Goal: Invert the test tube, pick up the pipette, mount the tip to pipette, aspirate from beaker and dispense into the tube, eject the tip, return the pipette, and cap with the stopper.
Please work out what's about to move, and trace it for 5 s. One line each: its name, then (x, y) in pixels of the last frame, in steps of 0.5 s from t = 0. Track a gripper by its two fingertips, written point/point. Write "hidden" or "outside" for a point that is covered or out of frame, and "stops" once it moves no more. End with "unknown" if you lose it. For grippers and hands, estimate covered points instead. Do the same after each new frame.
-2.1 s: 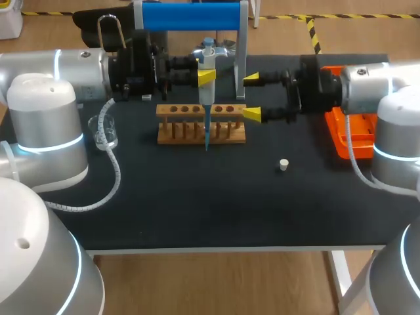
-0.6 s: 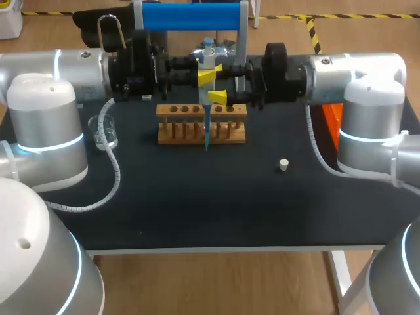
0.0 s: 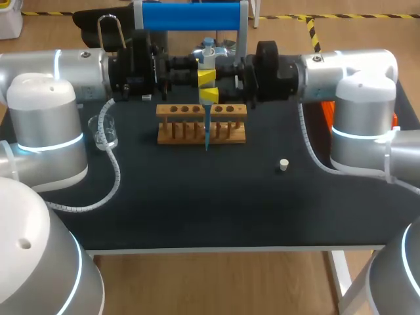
white and blue pipette: (207, 82) (207, 82) (212, 81) (222, 81) (238, 78) (251, 75) (255, 73) (292, 62) (331, 54) (364, 49) (384, 48)
translucent blue pipette tip: (207, 141) (206, 140) (210, 139) (220, 138) (234, 134) (244, 131) (249, 130) (282, 118) (316, 110) (343, 105) (360, 103)
robot's left gripper: (214, 64)/(216, 71) (214, 64)/(216, 71) (214, 63)/(216, 71) (213, 54)/(218, 80) stops
robot's right gripper: (197, 92)/(195, 77) (195, 90)/(193, 79) (195, 88)/(194, 80) (204, 89)/(202, 81) (228, 86)/(225, 79) (240, 83)/(237, 76) (240, 83)/(237, 76) (279, 70)/(275, 63) (328, 57)/(325, 50) (359, 53)/(355, 46) (379, 51)/(376, 45)

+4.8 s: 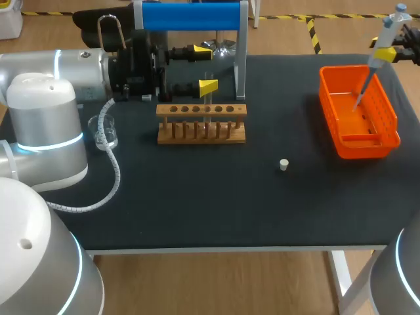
white and blue pipette: (382, 47) (386, 48) (391, 50) stops
translucent blue pipette tip: (358, 102) (362, 103) (367, 104) stops
robot's left gripper: (213, 54)/(218, 81) (213, 54)/(218, 81) (213, 54)/(218, 81) (213, 54)/(218, 81) (213, 54)/(218, 81) (213, 54)/(218, 81) (242, 40)/(251, 67) (299, 18)/(309, 41) (336, 18)/(343, 30) (343, 25)/(343, 25) (363, 18)/(363, 18)
robot's right gripper: (372, 52)/(369, 45) (381, 53)/(378, 46) stops

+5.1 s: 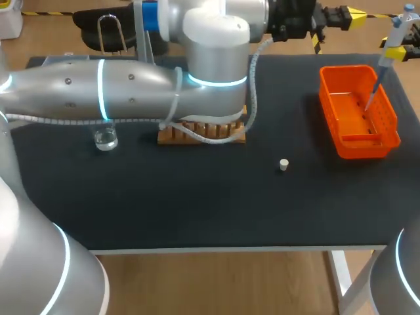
translucent blue pipette tip: (369, 102) (369, 102) (369, 102) (369, 102) (369, 102) (369, 102) (369, 102) (369, 103) (370, 104) (363, 105) (348, 142)
robot's left gripper: (367, 17)/(367, 17) (386, 17)/(386, 17) (395, 16)/(395, 16) (397, 12)/(397, 12) (399, 10)/(399, 10) (399, 12)/(399, 12) (402, 13)/(402, 13) (402, 15)/(402, 15) (401, 17)/(401, 17) stops

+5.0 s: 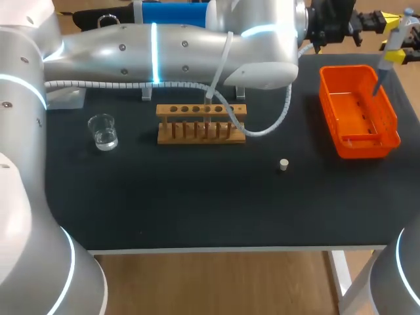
white and blue pipette: (391, 51) (391, 50) (391, 49) (391, 48) (391, 48) (391, 48) (391, 48) (391, 48) (389, 49) (372, 52) (330, 60)
robot's left gripper: (400, 20)/(400, 20) (405, 6)/(405, 7) outside/(404, 10) (358, 2)/(368, 26) (305, 28)/(314, 52) (265, 42)/(273, 66) (239, 46)/(246, 69) (234, 46)/(241, 70) stops
robot's right gripper: (383, 54)/(379, 47) (383, 51)/(379, 45) (383, 51)/(379, 45) (383, 51)/(379, 45) (383, 51)/(379, 45) (383, 51)/(379, 45) (383, 51)/(379, 45) (383, 51)/(379, 45) (383, 51)/(379, 45) (366, 56)/(362, 50) (319, 67)/(315, 61)

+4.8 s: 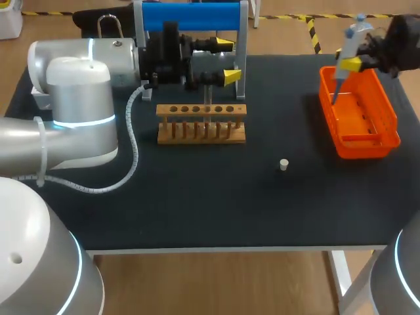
white and blue pipette: (347, 57) (304, 65) (276, 69) (251, 72) (241, 71) (234, 71) stops
robot's left gripper: (234, 46)/(241, 71) (234, 46)/(241, 71) (234, 46)/(241, 71) (234, 46)/(241, 71) (234, 46)/(241, 71) (235, 49)/(240, 68) (236, 53)/(239, 64) stops
robot's right gripper: (338, 63)/(334, 57) (294, 71)/(291, 64) (263, 77)/(260, 70) (241, 80)/(238, 73) (227, 78)/(224, 72) (222, 76)/(220, 69) (220, 77)/(218, 70) (219, 77)/(217, 70) (222, 82)/(217, 67) (257, 78)/(251, 54) (244, 52)/(245, 31)

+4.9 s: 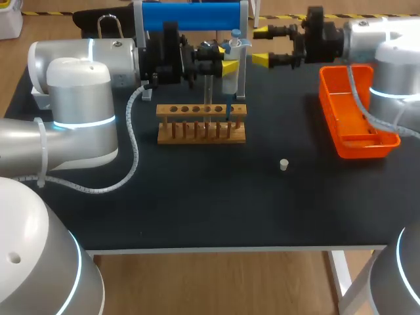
white and blue pipette: (232, 71) (232, 71) (232, 71) (232, 71) (232, 71) (232, 71) (230, 70) (220, 68) (177, 54) (151, 38) (150, 30)
robot's left gripper: (237, 55)/(238, 62) (237, 55)/(238, 62) (237, 55)/(238, 62) (237, 55)/(238, 62) (237, 55)/(238, 62) (237, 55)/(238, 62) (237, 55)/(238, 62) (230, 53)/(232, 59) (175, 37)/(179, 43) (149, 22)/(155, 26) (148, 14)/(155, 18)
robot's right gripper: (250, 57)/(250, 36) (227, 41)/(232, 22) (220, 39)/(226, 20) (219, 37)/(227, 18) (211, 36)/(220, 17) (206, 34)/(216, 15) stops

